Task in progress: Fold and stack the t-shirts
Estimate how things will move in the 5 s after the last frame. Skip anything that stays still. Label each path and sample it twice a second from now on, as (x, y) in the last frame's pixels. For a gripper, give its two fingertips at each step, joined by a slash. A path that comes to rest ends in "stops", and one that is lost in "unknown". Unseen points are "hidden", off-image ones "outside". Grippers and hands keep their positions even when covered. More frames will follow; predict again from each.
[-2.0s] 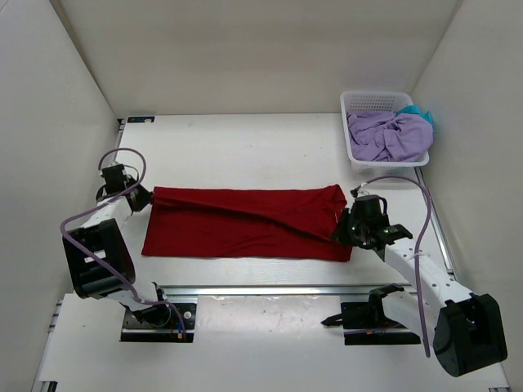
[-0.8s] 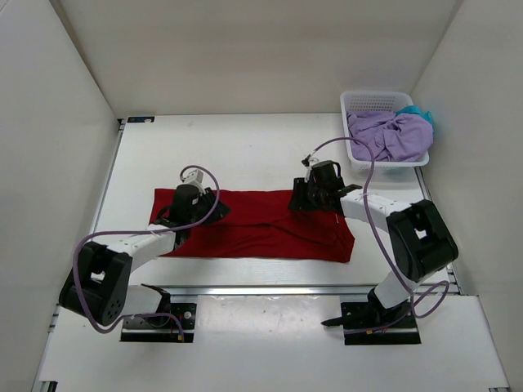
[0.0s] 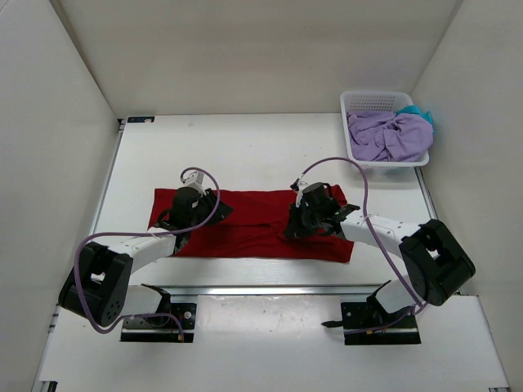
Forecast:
robot's left gripper: (228, 210)/(233, 208) (227, 207)/(232, 205) (237, 207)/(242, 205) (269, 223)/(276, 223) (275, 240)/(281, 240) (274, 245)/(283, 245) (281, 244)/(282, 244) (275, 249)/(278, 249) (264, 225)/(275, 223) (259, 198)/(268, 194) (247, 199)/(255, 195)
robot's right gripper: (285, 234)/(285, 234) (279, 243)/(282, 242) (309, 229)/(309, 229) (308, 247)/(309, 247) (314, 230)/(316, 230) (312, 224)/(313, 224) (314, 229)/(316, 229) (319, 231)/(321, 231) (333, 191)/(337, 193) (330, 191)/(332, 192) (339, 196)/(339, 196)

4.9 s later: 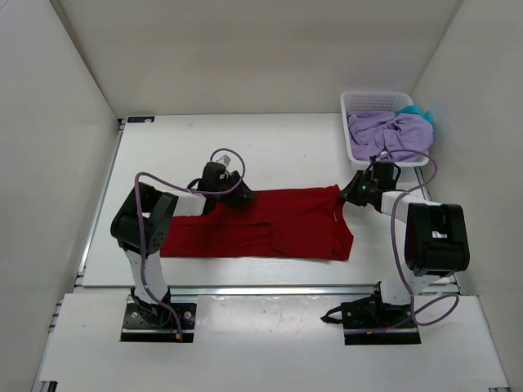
red t-shirt: (248, 223) (248, 223) (241, 211) (235, 200) (230, 193) (230, 193) (237, 196) (250, 201) (259, 207) (258, 202) (257, 192)
robot's left gripper: (248, 199)/(256, 195) (246, 198)/(255, 193) (248, 204)/(254, 203) (241, 213)/(246, 212) (222, 209)/(228, 207) (208, 211)/(216, 209) (212, 211)/(220, 210) (223, 217)/(231, 216) (219, 232)/(227, 231) (217, 234)/(225, 233) (217, 233)/(221, 232)
robot's right gripper: (339, 194)/(339, 194) (337, 191)/(341, 193) (303, 220)/(303, 220) (278, 159)/(278, 159) (276, 125)/(276, 125) (247, 224)/(253, 224) (232, 218)/(233, 218) (287, 219)/(293, 221) (306, 174)/(315, 178) (297, 153)/(299, 153) (292, 121)/(299, 121)

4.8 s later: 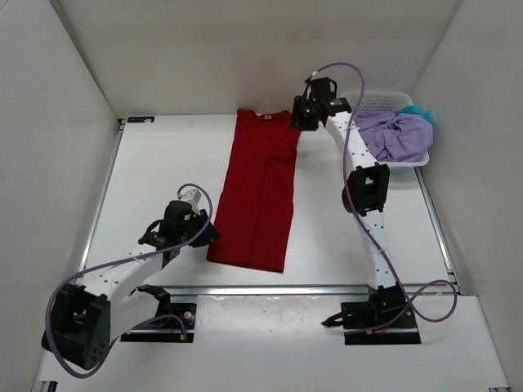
red t-shirt: (257, 192) (257, 192) (261, 195) (264, 197) (264, 198) (265, 200) (264, 194) (266, 173) stops
robot's left gripper: (215, 236)/(221, 235) (207, 228)/(211, 227) (213, 247)/(216, 247) (227, 260)/(233, 259) (229, 265)/(237, 265) (234, 273)/(235, 273) (233, 238)/(234, 238) (233, 183)/(233, 182) (234, 180)/(237, 178) (245, 175)/(249, 174) (248, 216)/(251, 214)
robot's right gripper: (289, 126)/(297, 128) (292, 183)/(301, 182) (282, 252)/(290, 252) (298, 246)/(301, 246) (300, 262)/(304, 262) (301, 272)/(301, 272) (302, 227)/(302, 227) (301, 176)/(301, 176) (296, 168)/(297, 169) (289, 161)/(289, 161) (264, 189)/(264, 189)

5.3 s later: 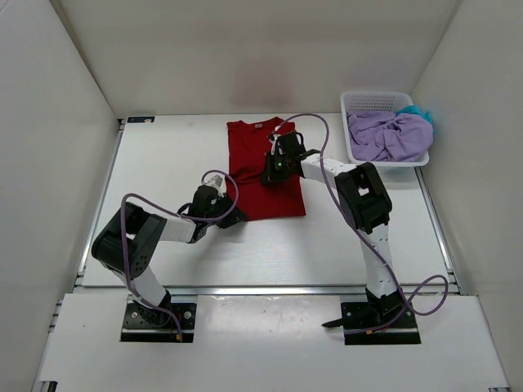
red t-shirt: (264, 171) (262, 171) (262, 171) (263, 173) (263, 175) (264, 177) (264, 191) (267, 190) (269, 176) (265, 172) (265, 172)
robot's left gripper: (244, 218)/(247, 216) (240, 219)/(243, 218) (224, 218)/(229, 215) (221, 221)/(228, 217) (223, 218)/(229, 215) (230, 220)/(230, 220) (226, 263)/(227, 263) (230, 174)/(231, 174) (227, 159)/(228, 158) (222, 145)/(228, 140) (252, 195)/(257, 192)
robot's right gripper: (261, 181)/(261, 181) (265, 141)/(265, 141) (299, 187)/(299, 187) (302, 213)/(303, 213) (298, 214)/(301, 214) (299, 221)/(299, 221) (298, 269)/(298, 269) (305, 172)/(305, 172) (297, 145)/(297, 145) (291, 134)/(291, 134) (294, 189)/(294, 189)

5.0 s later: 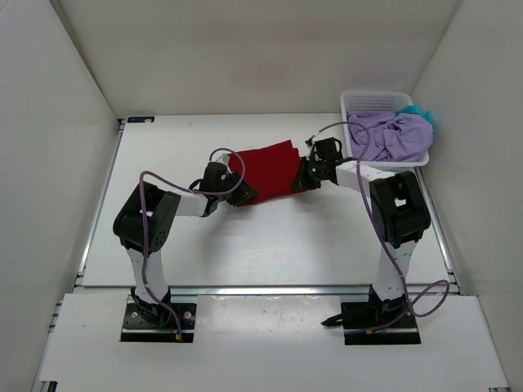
red t-shirt: (265, 172) (265, 173) (267, 174) (276, 175) (219, 162) (158, 149) (141, 145) stops
robot's left gripper: (253, 195)/(257, 192) (230, 194)/(239, 186) (223, 191)/(235, 181) (241, 178)/(245, 175) (218, 154)/(218, 154) (147, 162)/(147, 161) (132, 160)/(133, 152) (146, 172)/(151, 152) (224, 158)/(225, 158) (262, 237)/(266, 237) (261, 241)/(265, 241)
robot's right gripper: (292, 187)/(292, 187) (302, 198)/(302, 198) (296, 185)/(296, 185) (300, 174)/(305, 176) (298, 195)/(303, 196) (285, 201)/(289, 202) (284, 203)/(288, 203) (283, 203)/(287, 204) (323, 148)/(323, 148) (370, 124)/(378, 128) (354, 114)/(361, 119)

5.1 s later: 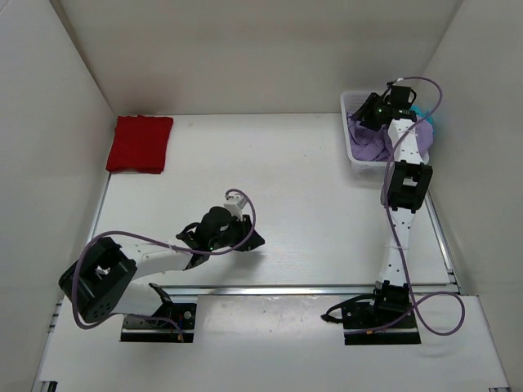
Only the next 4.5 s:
purple t-shirt: (389, 136) (386, 131) (362, 114) (290, 178) (287, 196) (280, 170) (284, 184) (288, 203) (287, 213) (269, 201)
robot's left gripper: (261, 240)/(265, 241) (261, 240)/(265, 240) (242, 202)/(246, 202) (212, 194)/(217, 192) (220, 220)/(227, 217) (193, 203)/(201, 198) (181, 181)/(188, 176) (215, 212)/(228, 206) (227, 206)/(233, 203) (219, 160)/(219, 160)
robot's right gripper: (353, 116)/(359, 121) (357, 109)/(357, 109) (357, 20)/(357, 20) (312, 55)/(312, 55) (296, 113)/(296, 113) (242, 74)/(242, 74) (358, 98)/(358, 98) (350, 153)/(350, 153) (348, 154)/(348, 154) (337, 152)/(337, 152)

